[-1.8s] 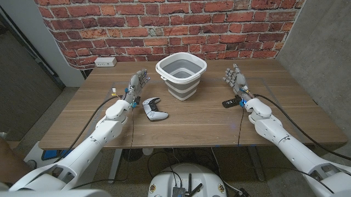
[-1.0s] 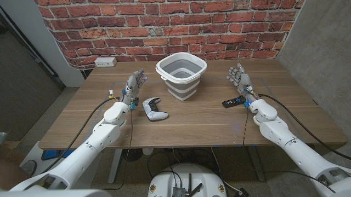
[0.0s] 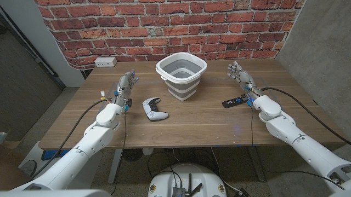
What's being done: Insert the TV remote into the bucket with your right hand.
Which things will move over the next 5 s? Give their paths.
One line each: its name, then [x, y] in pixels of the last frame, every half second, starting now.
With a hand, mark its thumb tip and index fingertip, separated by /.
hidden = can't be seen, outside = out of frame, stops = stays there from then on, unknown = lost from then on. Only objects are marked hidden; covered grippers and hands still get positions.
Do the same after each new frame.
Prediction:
right hand: [235, 62]/[229, 65] [232, 64]/[228, 65] [230, 66]/[228, 64] [227, 70]/[227, 65] [227, 79]/[226, 68] [230, 86]/[228, 73] [233, 92]/[228, 76] [236, 97]/[228, 79] [237, 101]/[228, 83] [237, 104]/[228, 86] [237, 107]/[227, 90]

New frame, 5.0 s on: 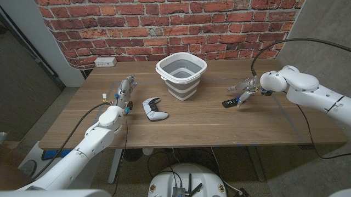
black TV remote: [234, 102] [234, 102] [234, 102] [234, 102] [234, 102] [234, 102] [234, 102] [235, 101] [236, 99] [237, 96] [239, 93]
right hand: [237, 107]/[227, 90] [239, 109]/[228, 94] [239, 109]/[229, 95] [239, 108]/[229, 97] [239, 107]/[230, 97] [239, 106]/[231, 97] [239, 106]/[232, 97] [239, 105]/[233, 96] [240, 102]/[235, 93] [242, 100]/[236, 91] [244, 96]/[238, 87]

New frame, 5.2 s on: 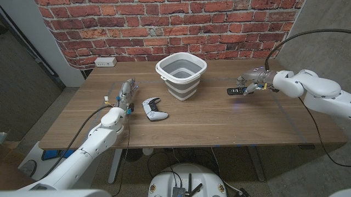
black TV remote: [240, 91] [241, 85] [239, 79] [236, 73] [231, 67] [227, 58] [221, 49] [211, 45] [201, 45] [191, 48] [185, 55]
right hand: [245, 95]/[239, 85] [245, 89]/[239, 80] [242, 83]/[237, 74] [240, 77]/[235, 68] [235, 71]/[230, 61] [231, 62]/[225, 53] [225, 53]/[220, 44] [215, 49]/[210, 40] [205, 49]/[199, 40] [196, 52]/[189, 44] [190, 58]/[183, 50]

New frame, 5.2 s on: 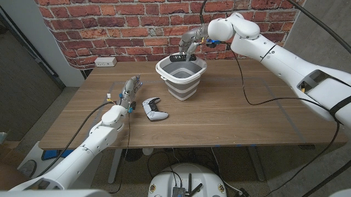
black TV remote: [183, 58] [180, 66] [180, 72] [179, 76] hidden hidden hidden hidden hidden hidden hidden
right hand: [188, 61]/[181, 53] [185, 68]/[178, 60] [183, 74]/[177, 66] [183, 77]/[176, 71] [183, 78]/[176, 73] [183, 79]/[175, 73] [184, 77]/[176, 70] [183, 75]/[177, 64] [184, 70]/[178, 58] [187, 64]/[182, 51] [190, 57]/[188, 44]

